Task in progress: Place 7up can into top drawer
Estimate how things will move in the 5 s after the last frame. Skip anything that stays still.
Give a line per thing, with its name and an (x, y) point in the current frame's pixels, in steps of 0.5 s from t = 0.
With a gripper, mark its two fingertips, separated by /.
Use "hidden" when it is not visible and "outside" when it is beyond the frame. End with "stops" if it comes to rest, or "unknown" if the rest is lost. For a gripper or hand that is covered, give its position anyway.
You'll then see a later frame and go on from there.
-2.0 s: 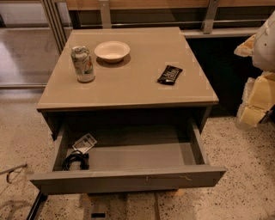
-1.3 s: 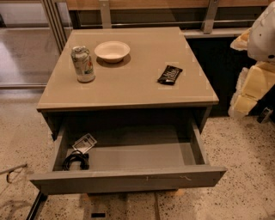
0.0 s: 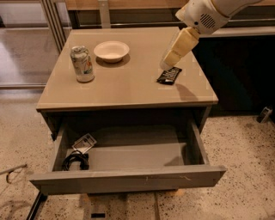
robot gripper: (164, 67)/(176, 15) (160, 69)/(174, 17) (144, 69)/(161, 20) (124, 69)/(144, 22) (106, 71)/(126, 24) (99, 75)/(117, 27) (97, 79)/(116, 29) (93, 82)/(113, 35) (89, 82)/(109, 39) (83, 80)/(105, 41) (78, 79)/(100, 43)

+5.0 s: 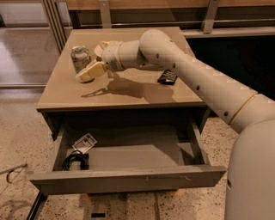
silver 7up can: (83, 64) (83, 64) (83, 64) (83, 64) (83, 64) (83, 64) (83, 63) (83, 63) (84, 65) (83, 67) (83, 73)
robot gripper: (78, 79)/(100, 43) (74, 77)/(96, 42) (72, 77)/(94, 42) (72, 77)/(92, 42) (73, 76)/(91, 43) (74, 74)/(89, 45) (74, 69)/(84, 50) (74, 69)/(84, 51) (76, 70)/(85, 52) (74, 74)/(85, 54) (73, 81)/(84, 59)

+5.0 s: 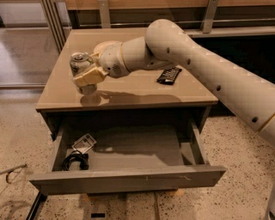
silver 7up can: (83, 73) (86, 82) (89, 100) (97, 122) (101, 129) (113, 140) (118, 144) (123, 141) (130, 139) (135, 138) (139, 139)
robot gripper: (73, 81)/(84, 59) (75, 91)/(86, 67) (77, 110)/(89, 84) (85, 134)/(97, 108) (91, 141)/(101, 115) (105, 153)/(113, 127) (110, 157)/(117, 130) (116, 154)/(122, 128) (124, 151)/(128, 126) (127, 149)/(134, 126) (131, 148)/(139, 126)

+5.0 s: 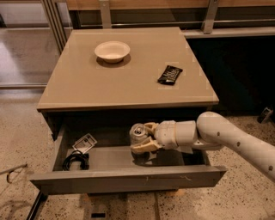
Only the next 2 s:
silver 7up can: (139, 139) (137, 140) (133, 142) stops
robot gripper: (131, 148)/(139, 126) (129, 150)/(137, 127) (125, 153)/(133, 130) stops

